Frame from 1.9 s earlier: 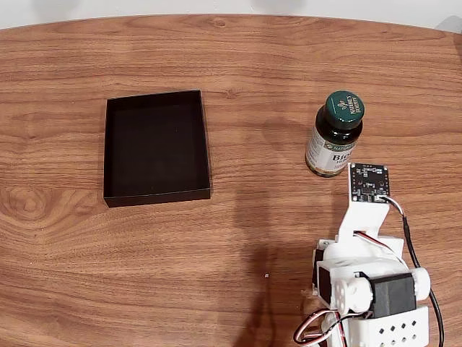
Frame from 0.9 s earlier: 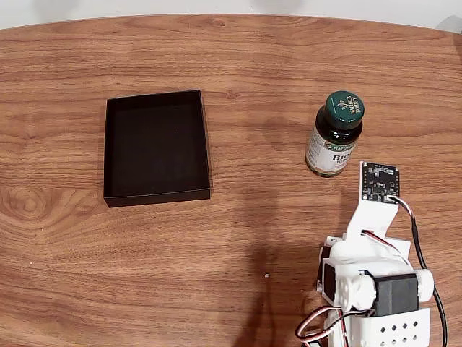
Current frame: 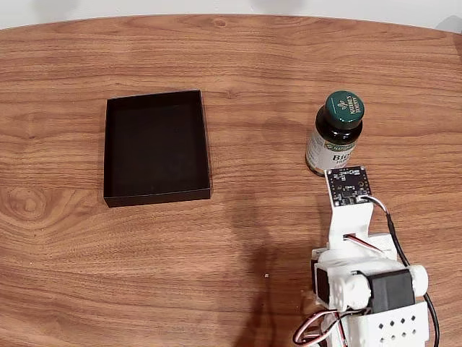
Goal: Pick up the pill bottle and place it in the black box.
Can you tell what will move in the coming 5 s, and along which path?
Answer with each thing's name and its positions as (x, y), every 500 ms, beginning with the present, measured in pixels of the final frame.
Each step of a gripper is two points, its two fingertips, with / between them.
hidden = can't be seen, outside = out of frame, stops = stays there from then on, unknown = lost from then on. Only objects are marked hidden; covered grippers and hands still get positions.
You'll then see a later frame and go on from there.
gripper: (336, 172)/(336, 174) (343, 124)/(332, 155) (347, 98)/(334, 138) (394, 95)/(377, 135) (397, 94)/(380, 130) (385, 89)/(369, 123) (385, 79)/(370, 111) (385, 71)/(371, 101) (381, 70)/(369, 98) (380, 72)/(371, 96) (379, 79)/(371, 101)

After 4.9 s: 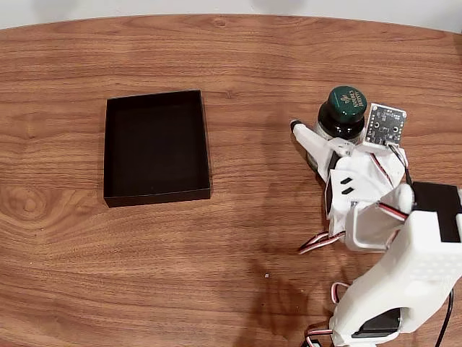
green-capped pill bottle: (337, 131) (338, 133) (347, 124) (344, 122) (312, 112) (274, 102) (200, 95) (163, 95) (151, 95) (151, 105) (152, 112)
gripper: (380, 76)/(371, 99) (378, 85)/(370, 107) (378, 86)/(374, 102) (377, 85)/(372, 100) (341, 72)/(335, 85) (306, 55)/(296, 69) (231, 39)/(218, 55) (192, 44)/(181, 58) (181, 54)/(171, 67) (181, 69)/(171, 79) (181, 77)/(171, 88)

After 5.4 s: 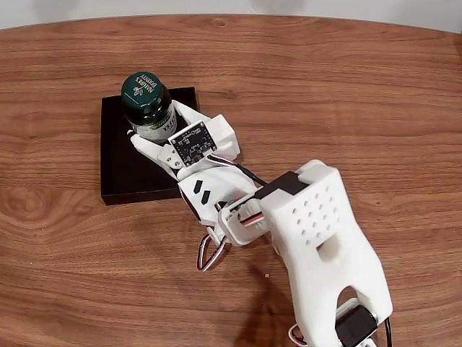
green-capped pill bottle: (149, 108) (153, 112) (149, 110) (154, 115) (157, 119) stops
shallow black box: (152, 145) (153, 146) (155, 148) (160, 153) (163, 158) stops
gripper: (182, 77)/(172, 86) (183, 78)/(170, 89) (188, 80)/(175, 93) (211, 73)/(198, 91) (225, 58)/(209, 77) (255, 54)/(247, 77) (291, 72)/(285, 98) (300, 84)/(294, 110) (305, 114)/(305, 132) (318, 140)/(319, 141) (315, 157)/(316, 159)

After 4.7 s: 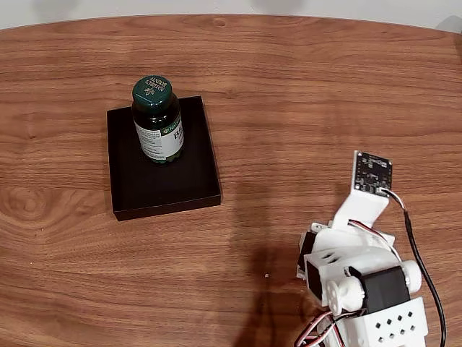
gripper: (317, 148)/(317, 149) (319, 161)/(320, 162) (318, 170)/(318, 172) (322, 169)/(322, 172) stops

